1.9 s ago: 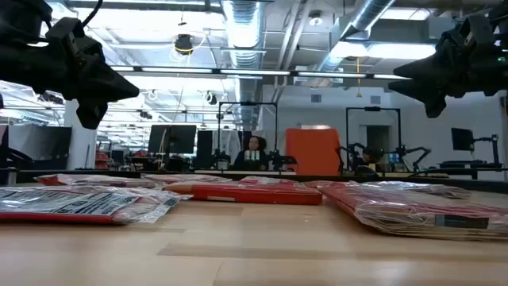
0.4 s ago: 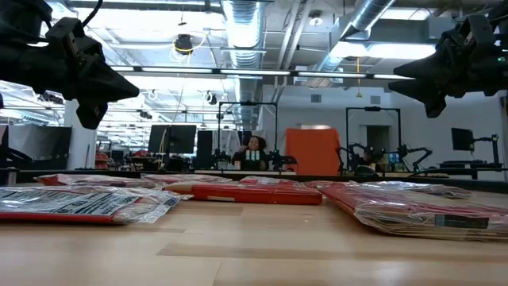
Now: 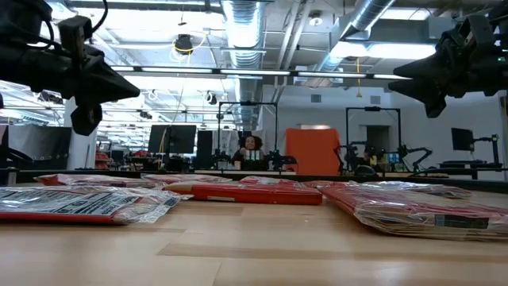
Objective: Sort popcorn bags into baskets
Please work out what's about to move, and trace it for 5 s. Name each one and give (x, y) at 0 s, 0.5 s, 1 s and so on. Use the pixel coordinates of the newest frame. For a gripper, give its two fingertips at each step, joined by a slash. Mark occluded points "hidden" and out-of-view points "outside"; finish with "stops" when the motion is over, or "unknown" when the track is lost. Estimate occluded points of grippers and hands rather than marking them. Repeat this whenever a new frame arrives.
red wrapped popcorn bag: (411, 190) (411, 190) (411, 190) (411, 190) (411, 190) (411, 190) (409, 190) (400, 188) (386, 165) (398, 118) (453, 55)
red wrapped popcorn bag: (337, 188) (337, 188) (337, 188) (337, 188) (337, 188) (337, 188) (336, 188) (327, 188) (320, 187) stops
robot's left gripper: (138, 91)/(138, 91) (143, 58)/(143, 57) (145, 32)/(145, 22) (189, 33)/(193, 11) (246, 75)/(250, 47) (315, 109)/(316, 78) (332, 166)/(343, 139) (324, 178)/(338, 156) (318, 162)/(329, 134) (316, 101)/(320, 70) (301, 20)/outside
robot's right gripper: (393, 77)/(388, 90) (393, 58)/(388, 78) (387, 73)/(387, 95) (356, 40)/(361, 57) (416, 142)/(439, 142) (420, 172)/(452, 184) (412, 182)/(438, 195) (416, 191)/(421, 193) (394, 160)/(395, 160) (401, 98)/(401, 99) (506, 24)/(506, 25)

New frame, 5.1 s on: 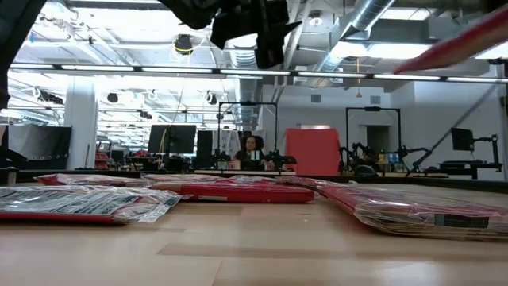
red wrapped popcorn bag: (234, 192) (234, 192) (234, 192) (234, 192) (234, 192) (234, 192) (234, 192) (234, 192) (234, 192) (229, 192) (222, 191)
robot's left gripper: (300, 16)/outside (300, 35)/(299, 2) (302, 41)/(303, 10) (303, 42)/(304, 11) (271, 0)/outside (222, 59)/(221, 26) (254, 136)/(261, 110) (277, 171)/(290, 161) (261, 193)/(273, 189) (253, 209)/(267, 207) (254, 209)/(267, 207)
robot's right gripper: outside outside outside outside (505, 41)/outside (358, 96)/(379, 111) (345, 147)/(376, 160) (352, 148)/(383, 161) (339, 150)/(370, 164) (327, 174)/(361, 190) (323, 183)/(350, 195)

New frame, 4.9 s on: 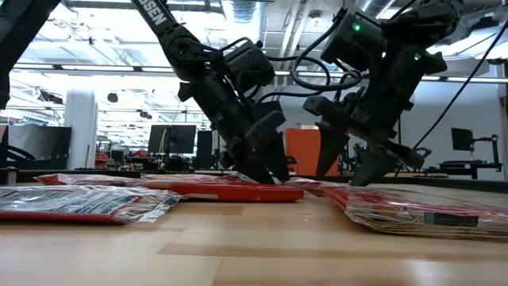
red wrapped popcorn bag: (316, 187) (316, 184) (322, 140) (433, 34) hidden hidden hidden hidden hidden hidden hidden
red wrapped popcorn bag: (414, 211) (414, 211) (414, 211) (414, 211) (414, 211) (414, 211) (414, 211) (414, 211) (408, 210) (383, 203) (355, 196)
robot's left gripper: (254, 209)/(267, 207) (255, 205)/(268, 203) (244, 121)/(254, 112) (228, 79)/(237, 70) (225, 81)/(235, 73) (225, 81)/(235, 73) (225, 81)/(235, 73) (250, 81)/(252, 58) (232, 101)/(230, 89) (223, 86)/(223, 85) (233, 83)/(233, 83)
robot's right gripper: (319, 185)/(350, 200) (335, 187)/(337, 188) (341, 134)/(341, 135) outside outside outside outside outside (394, 97)/(396, 106) (404, 199)/(404, 199) (341, 179)/(342, 179)

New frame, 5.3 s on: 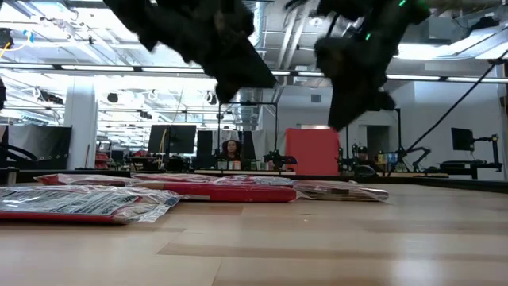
red wrapped popcorn bag: (337, 191) (337, 191) (343, 184) (346, 179) (347, 154) (351, 113) (433, 41) hidden hidden hidden hidden
red wrapped popcorn bag: (216, 191) (216, 191) (216, 191) (216, 191) (207, 191) (193, 191) stops
robot's left gripper: (277, 85)/(277, 84) (297, 164)/(297, 164) (299, 182)/(299, 182) (289, 207)/(289, 207) (288, 207)/(288, 207) (262, 131)/(262, 131) (249, 76)/(249, 76) (244, 82)/(244, 82) stops
robot's right gripper: (332, 124)/(338, 128) (363, 122)/(378, 134) (348, 143)/(366, 155) (343, 152)/(371, 169) (315, 177)/(328, 186) (350, 120)/(352, 121) outside outside outside outside outside

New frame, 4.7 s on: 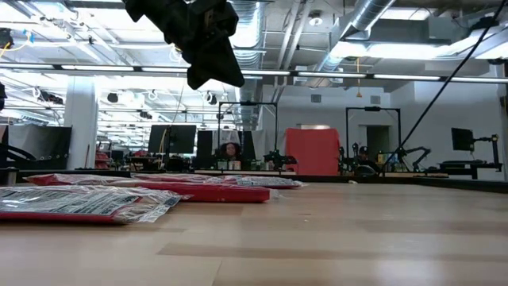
red wrapped popcorn bag: (260, 182) (260, 182) (260, 182) (260, 182) (260, 182) (262, 182) (271, 182) (280, 182) (283, 182) (283, 181) (276, 180)
robot's left gripper: (244, 83)/(244, 83) (244, 83)/(244, 83) (244, 84)/(244, 84) (244, 84)/(244, 84) (220, 90)/(221, 87) (219, 147)/(225, 139) (214, 187)/(221, 181) (223, 197)/(228, 192) stops
robot's right gripper: outside outside outside outside outside (356, 86)/(377, 100) (312, 100)/(336, 114) (284, 149)/(310, 164) (282, 160)/(307, 177) (273, 176)/(296, 195) (282, 180)/(291, 189)

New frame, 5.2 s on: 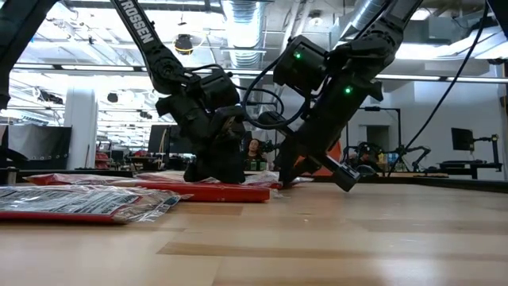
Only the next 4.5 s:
red wrapped popcorn bag: (271, 180) (266, 175) (319, 109) (422, 59) (506, 71) hidden hidden hidden hidden hidden
robot's left gripper: (227, 195)/(231, 191) (229, 135)/(231, 130) (227, 79)/(228, 78) (225, 82)/(225, 81) (225, 88)/(226, 87) (225, 90)/(226, 89) (225, 91)/(226, 90) (225, 93)/(225, 93) (199, 114)/(203, 109) (153, 170)/(160, 166)
robot's right gripper: (286, 183)/(288, 185) (290, 164)/(290, 164) (325, 98)/(325, 98) outside outside outside outside outside outside (330, 58)/(341, 76)

